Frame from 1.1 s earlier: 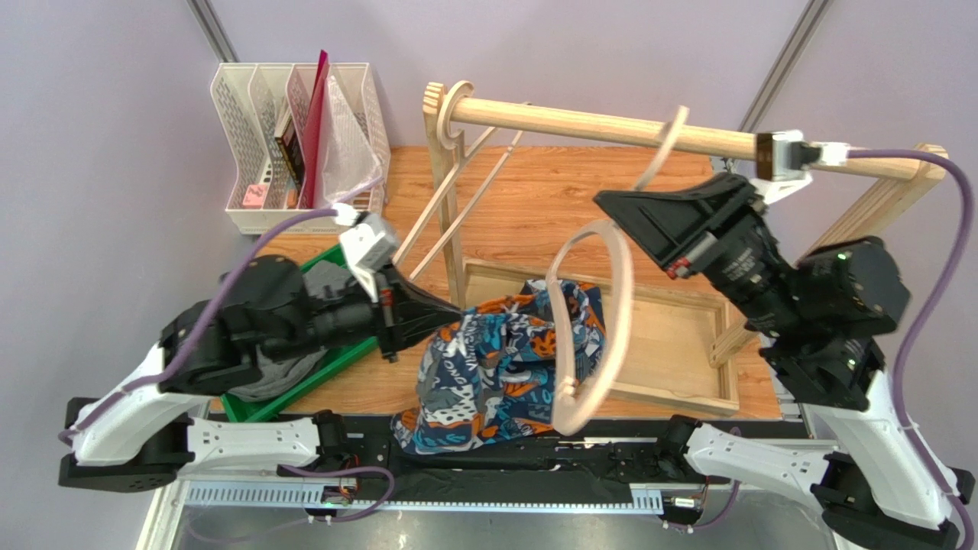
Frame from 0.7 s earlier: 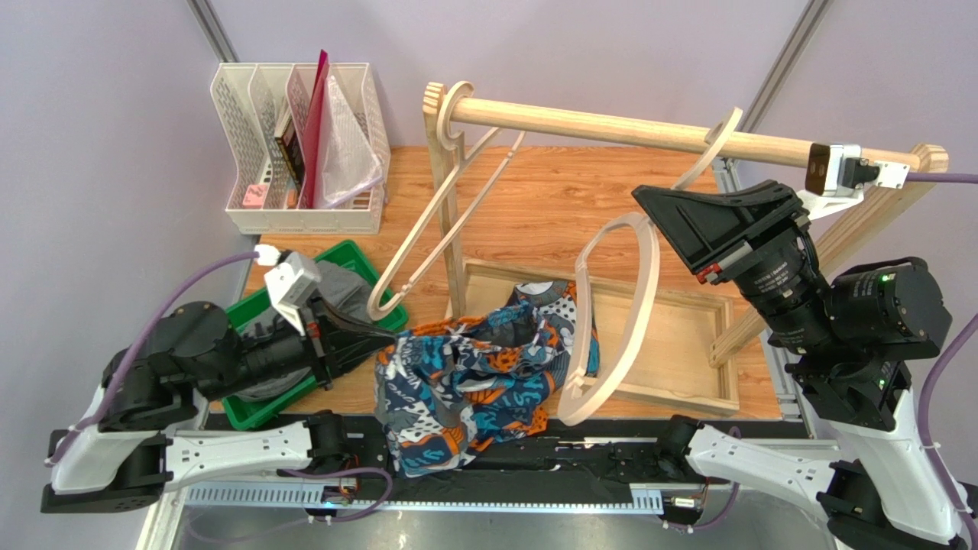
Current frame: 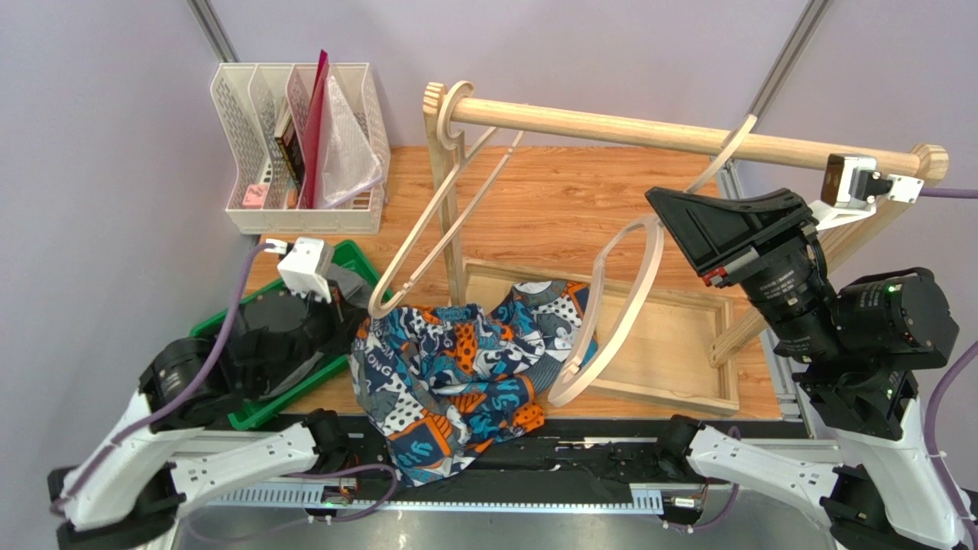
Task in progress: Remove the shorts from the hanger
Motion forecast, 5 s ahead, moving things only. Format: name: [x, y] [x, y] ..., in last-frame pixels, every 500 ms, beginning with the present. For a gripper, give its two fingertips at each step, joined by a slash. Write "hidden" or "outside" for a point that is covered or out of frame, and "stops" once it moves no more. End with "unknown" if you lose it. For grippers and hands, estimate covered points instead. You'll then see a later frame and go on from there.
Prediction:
blue and orange patterned shorts: [458, 377] [429, 354] [336, 306] [249, 265] [227, 238] [299, 270] [311, 299] [307, 303] stops
light wooden hanger: [634, 281] [637, 277] [617, 269] [586, 262] [568, 254] [578, 264] [582, 276] [588, 284] [581, 291] [574, 287] [565, 284]
robot's left gripper: [368, 308]/[368, 308] [299, 253]/[299, 253] [205, 171]/[205, 171] [63, 82]/[63, 82] [75, 16]/[75, 16] [222, 128]/[222, 128] [267, 251]/[267, 251] [246, 340]/[246, 340] [204, 375]/[233, 324] [316, 245]/[343, 238] [337, 251]/[355, 286]
robot's right gripper: [648, 190]/[648, 190] [660, 192]/[660, 192] [624, 192]/[624, 191] [607, 191]/[607, 190] [587, 188]/[588, 187] [595, 198]/[596, 198] [597, 211]/[598, 210] [605, 220]/[606, 220] [592, 227]/[593, 226] [591, 228]/[593, 227] [578, 225]/[579, 224]

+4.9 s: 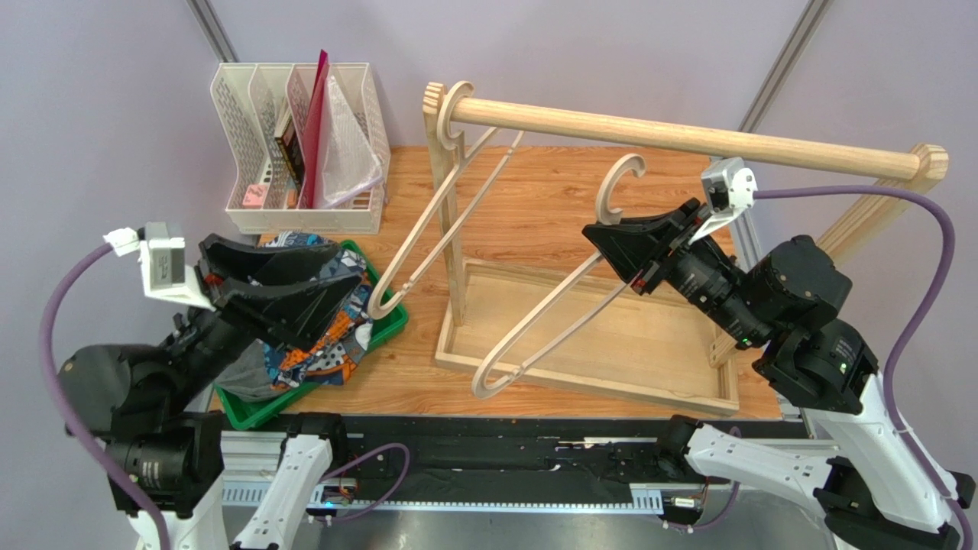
light wooden hanger: [569, 284] [546, 285] [547, 279] [550, 274] [552, 276] [538, 259] [490, 211] [470, 199] [477, 200] [475, 184] [464, 186]
light wooden hanger: [446, 205] [446, 205] [446, 205] [446, 205] [446, 205] [446, 205] [446, 205] [445, 197] [448, 192] [451, 181] [445, 182]
robot's left gripper: [335, 241]/[356, 268] [367, 242]/[374, 273] [458, 245]/[469, 271] [515, 241]/[546, 266] [528, 257]/[558, 285] [536, 272]/[536, 272] [467, 231]/[467, 231] [455, 207]/[455, 207] [463, 214]/[465, 214] [388, 229]/[436, 245] [343, 261]/[371, 295]
robot's right gripper: [587, 226]/[588, 225] [558, 228]/[559, 227] [558, 220]/[560, 219] [567, 214]/[569, 213] [571, 215]/[573, 214] [569, 208]/[572, 206] [600, 209]/[641, 192] [664, 226]/[701, 211] [820, 268]/[856, 261] [832, 290]/[871, 284] [815, 306]/[849, 302]

